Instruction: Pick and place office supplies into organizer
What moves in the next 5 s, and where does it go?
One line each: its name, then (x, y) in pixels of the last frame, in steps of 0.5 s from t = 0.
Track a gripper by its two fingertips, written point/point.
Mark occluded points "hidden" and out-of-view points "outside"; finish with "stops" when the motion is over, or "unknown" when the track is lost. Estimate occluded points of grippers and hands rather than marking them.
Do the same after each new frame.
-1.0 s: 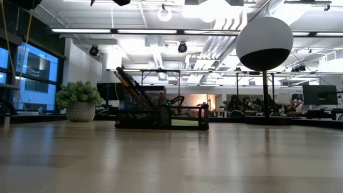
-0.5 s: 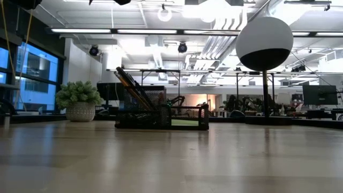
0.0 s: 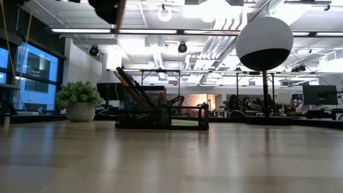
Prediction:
brown pencil: (123, 0) (144, 35) (154, 65) (155, 87) (145, 92) stops
robot's left gripper: outside (115, 14)/(108, 7) (106, 19)/(106, 18) (106, 12)/(105, 12) (103, 23)/(102, 22) (103, 22)/(102, 22) outside (94, 20)/(94, 19) (83, 36)/(83, 35) (72, 38)/(71, 37) (70, 45)/(69, 44)
robot's right gripper: outside outside (149, 37)/(150, 37) (151, 66)/(153, 67) (146, 62)/(151, 65) (180, 36)/(183, 38) (204, 56)/(204, 56) (232, 47)/(232, 47) (253, 71)/(253, 71) (254, 64)/(254, 64) (254, 45)/(254, 45)

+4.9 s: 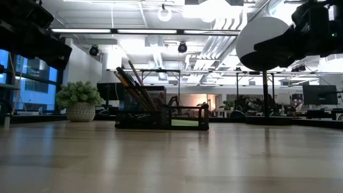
robot's left gripper: (71, 45)/(70, 45) (63, 40)/(62, 39) (73, 41)/(72, 41) (78, 45)/(78, 45) stops
robot's right gripper: (253, 47)/(253, 47) (265, 49)/(264, 49) (269, 43)/(269, 43) stops

